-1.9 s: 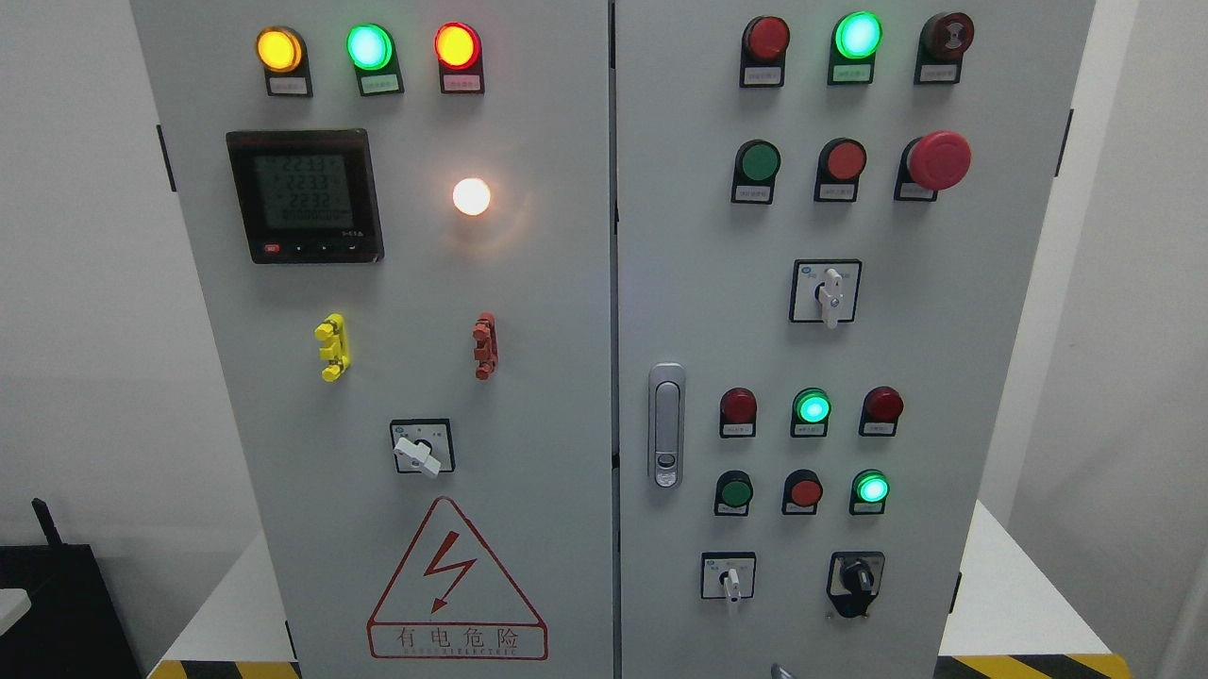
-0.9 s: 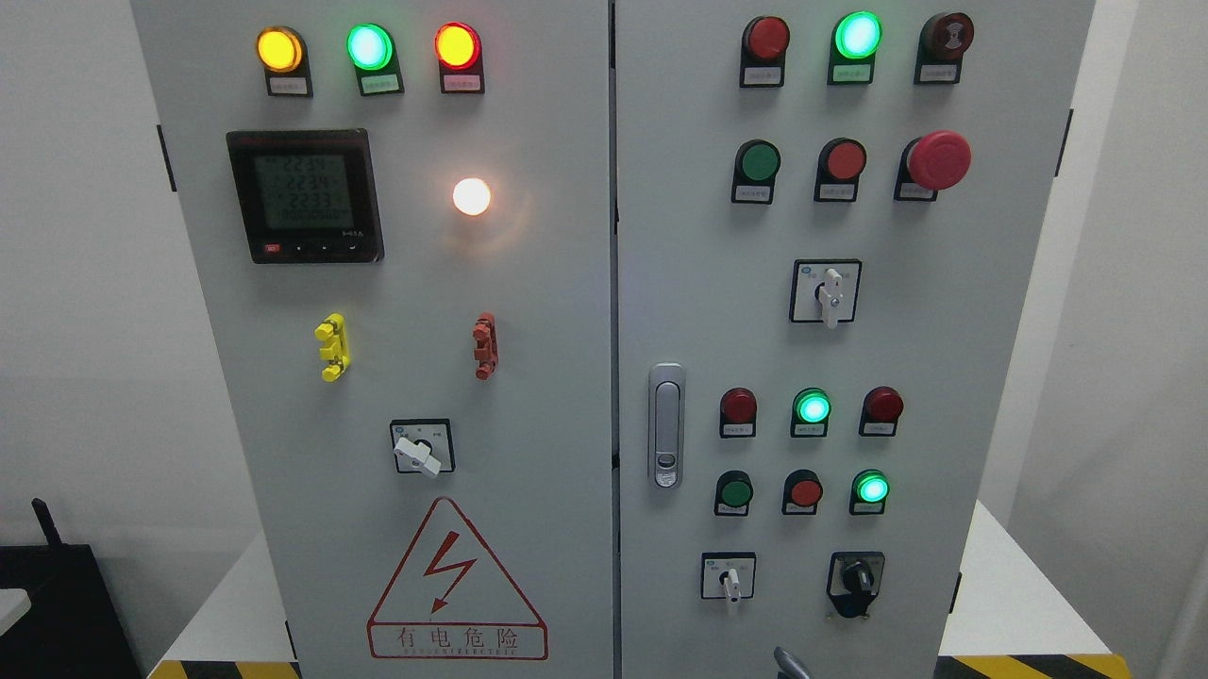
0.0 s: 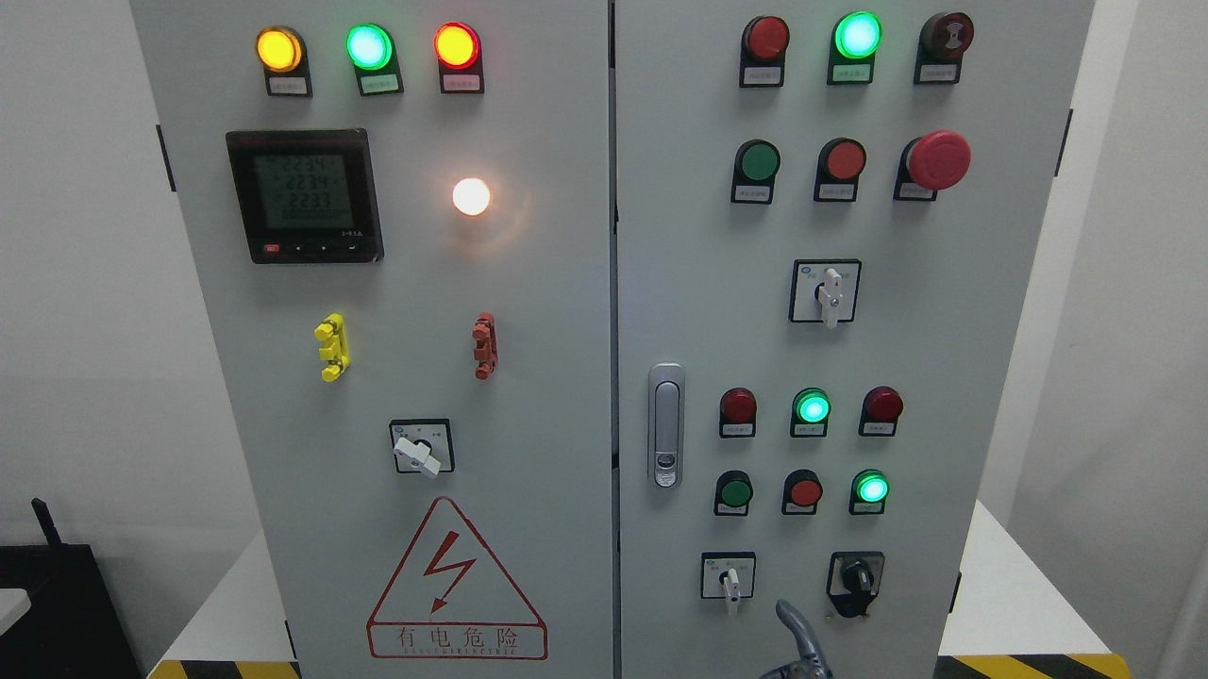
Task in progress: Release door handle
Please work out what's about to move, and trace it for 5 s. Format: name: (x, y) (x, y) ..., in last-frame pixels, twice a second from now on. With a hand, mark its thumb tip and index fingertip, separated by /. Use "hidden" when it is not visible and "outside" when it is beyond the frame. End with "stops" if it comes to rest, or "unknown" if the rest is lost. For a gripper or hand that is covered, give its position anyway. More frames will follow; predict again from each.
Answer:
grey robot hand: (721, 677)/(781, 605) (699, 674)/(757, 571) (685, 664)/(740, 545) (679, 630)/(725, 511) (670, 611)/(708, 496) (640, 590)/(676, 479) (621, 592)/(657, 479) stops

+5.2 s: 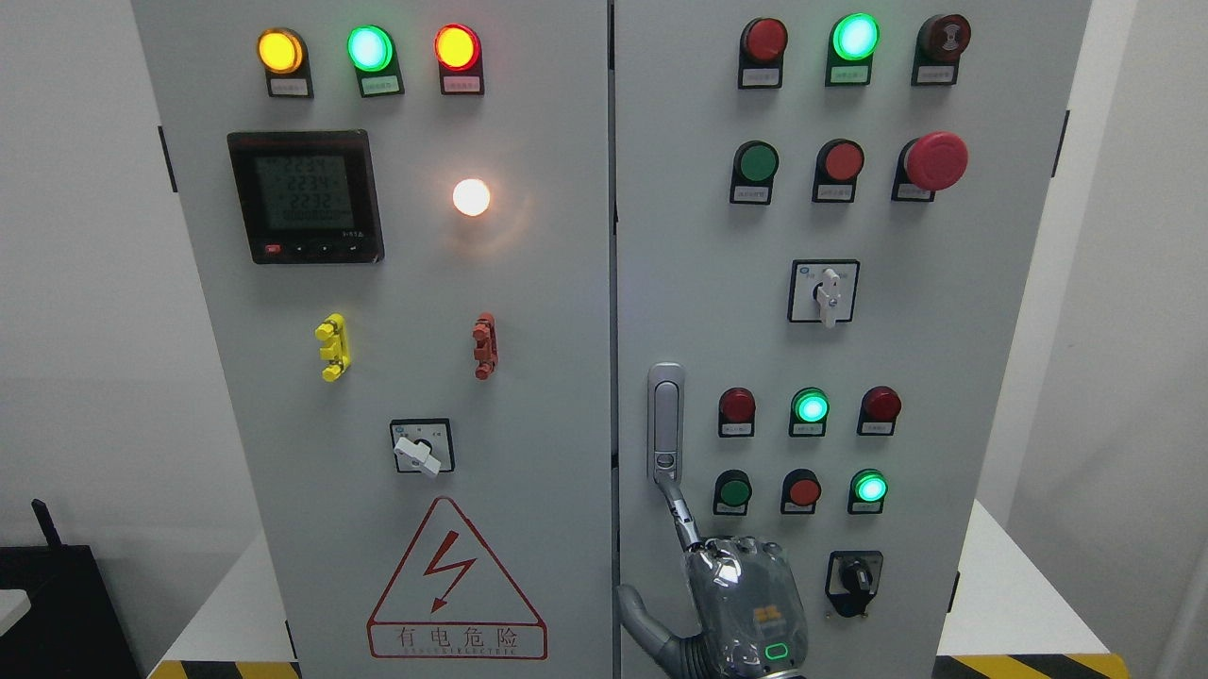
grey robot hand: (623, 588)/(662, 475) (625, 588)/(665, 476) (627, 587)/(667, 476) (630, 585)/(669, 474) (632, 595)/(671, 494) (638, 588)/(675, 538) (640, 573)/(680, 558) (635, 544)/(686, 542) (630, 515)/(693, 526) (636, 494)/(698, 505) (638, 477)/(700, 490)

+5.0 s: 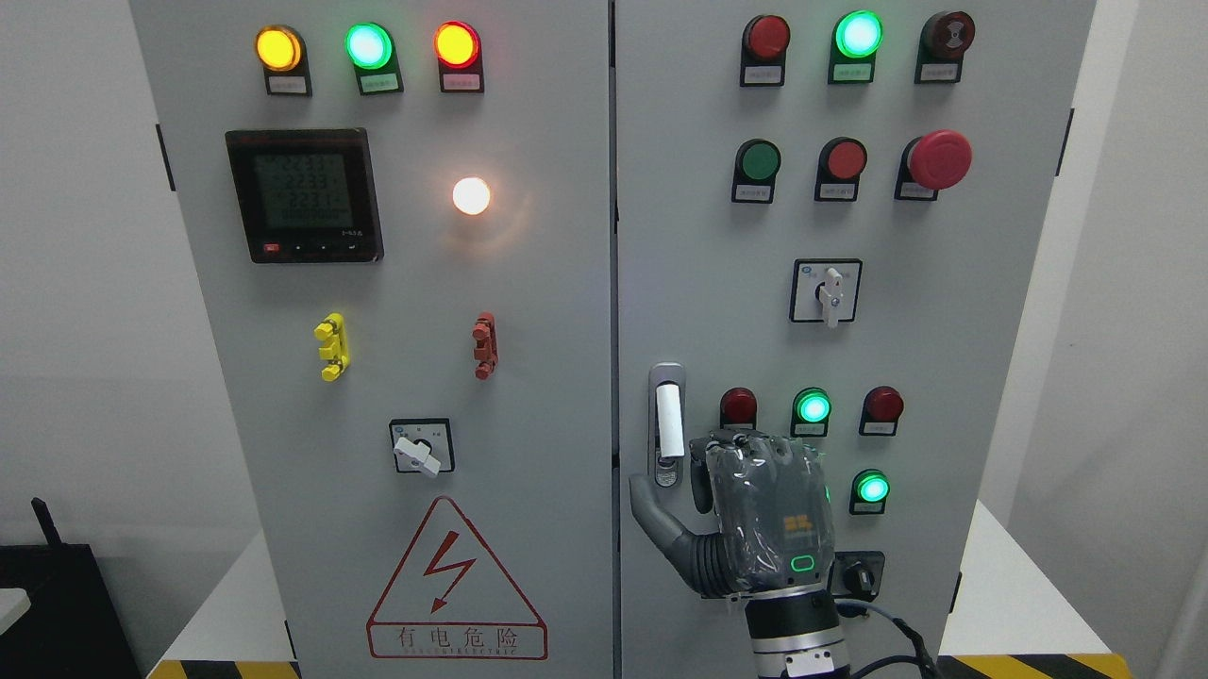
grey robot hand: (638, 477)/(700, 490) (636, 468)/(697, 482) (638, 462)/(695, 478) (641, 459)/(697, 474) (643, 455)/(698, 472) (647, 452)/(700, 470) (657, 449)/(710, 470) (664, 445)/(717, 468) (675, 445)/(727, 466) (687, 443)/(738, 464) (697, 438)/(748, 460)

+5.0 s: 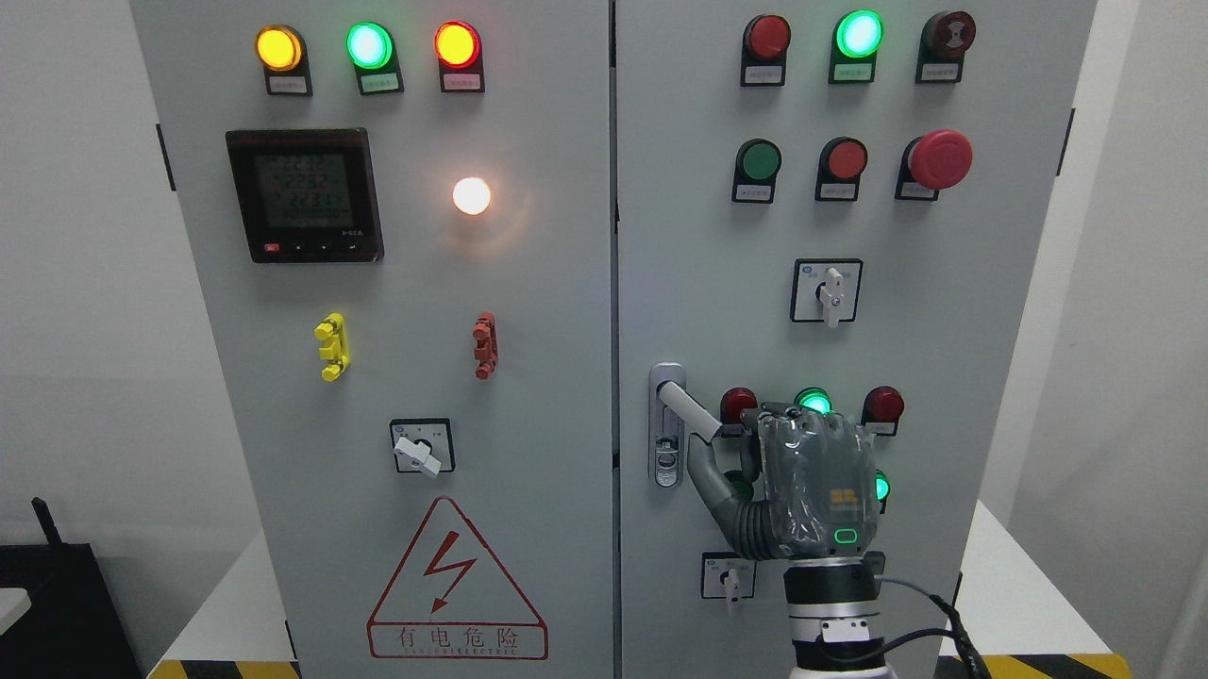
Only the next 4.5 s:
grey robot hand: (697, 438)/(748, 460) (702, 434)/(754, 458) (707, 429)/(759, 454) (712, 424)/(761, 451) (711, 422)/(761, 452) (715, 432)/(765, 465) (742, 479)/(788, 516) (780, 500)/(824, 488) (820, 514)/(864, 440) (844, 522)/(887, 411)

